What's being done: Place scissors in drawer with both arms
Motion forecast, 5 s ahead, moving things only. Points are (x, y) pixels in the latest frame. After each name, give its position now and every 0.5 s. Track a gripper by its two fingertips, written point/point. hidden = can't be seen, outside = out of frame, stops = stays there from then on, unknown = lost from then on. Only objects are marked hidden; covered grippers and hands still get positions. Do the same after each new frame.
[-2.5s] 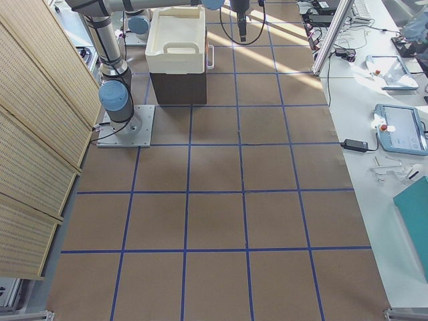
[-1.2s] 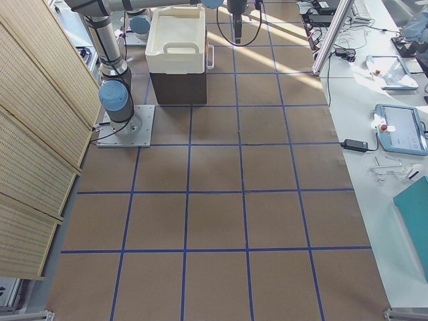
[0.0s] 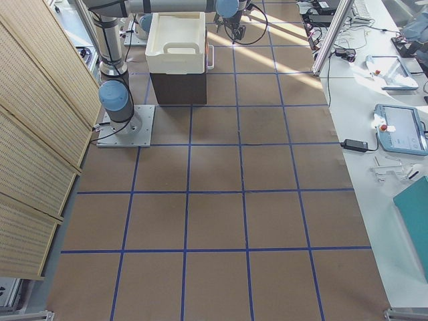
wooden drawer with white handle: (190, 62) (190, 62) (190, 62) (190, 62) (190, 62) (190, 62) (190, 62) (190, 62) (190, 62) (194, 61) (201, 61)
robot's left gripper: outside outside outside/(236, 1) (248, 5)/(236, 7) (248, 8)/(237, 10) (250, 11)/(238, 13) (250, 12)/(239, 14) (247, 13)/(242, 14) (249, 11)/(245, 12) (253, 7)/(249, 8) (256, 3)/(252, 4)
robot's right gripper: (218, 33)/(233, 44) (214, 41)/(230, 49) (211, 49)/(226, 55) (211, 55)/(225, 59) (210, 55)/(225, 60) (209, 56)/(224, 61) (208, 57)/(222, 63) (209, 58)/(222, 64) (209, 60)/(221, 65) (212, 60)/(222, 64) (221, 58)/(231, 62)

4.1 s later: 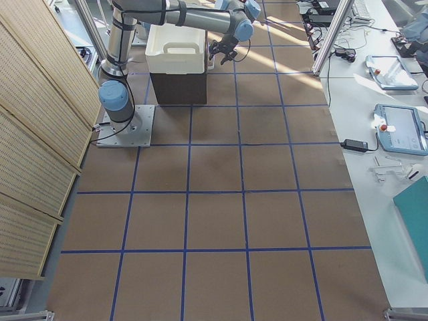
wooden drawer with white handle: (190, 62) (196, 61) (203, 60) (209, 60) (215, 60) (219, 61) (224, 62) stops
robot's left gripper: (250, 10)/(246, 11) (255, 5)/(250, 6) (257, 3)/(252, 4) (257, 4)/(252, 5) (257, 4)/(252, 5) (257, 4)/(252, 5) (257, 4)/(252, 5) (258, 4)/(253, 5) (260, 3)/(255, 4) (260, 5)/(255, 6) (258, 7)/(253, 8)
robot's right gripper: (210, 60)/(221, 65) (215, 60)/(225, 63) (223, 59)/(233, 62) (229, 60)/(240, 63) (234, 61)/(244, 63) (239, 62)/(250, 64) (243, 63)/(252, 64) (244, 64)/(253, 65) (245, 65)/(255, 66) (245, 61)/(260, 63) (248, 48)/(265, 50)

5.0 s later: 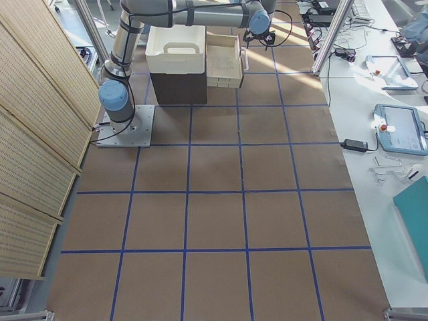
orange-handled scissors: hidden hidden hidden (237, 38) (226, 45) (224, 49) (224, 52) (223, 56) stops
robot's left gripper: (258, 7)/(253, 8) (255, 10)/(250, 11) (249, 20)/(243, 21) (237, 35)/(231, 36) (227, 45)/(221, 45) (226, 49)/(220, 50) (226, 50)/(220, 50) (231, 44)/(219, 45) (234, 26)/(222, 32) (239, 0)/(232, 8) outside
robot's right gripper: (248, 49)/(265, 51) (241, 37)/(256, 45) (228, 30)/(238, 41) (221, 28)/(227, 41) (220, 29)/(223, 42) (220, 28)/(220, 41) stops

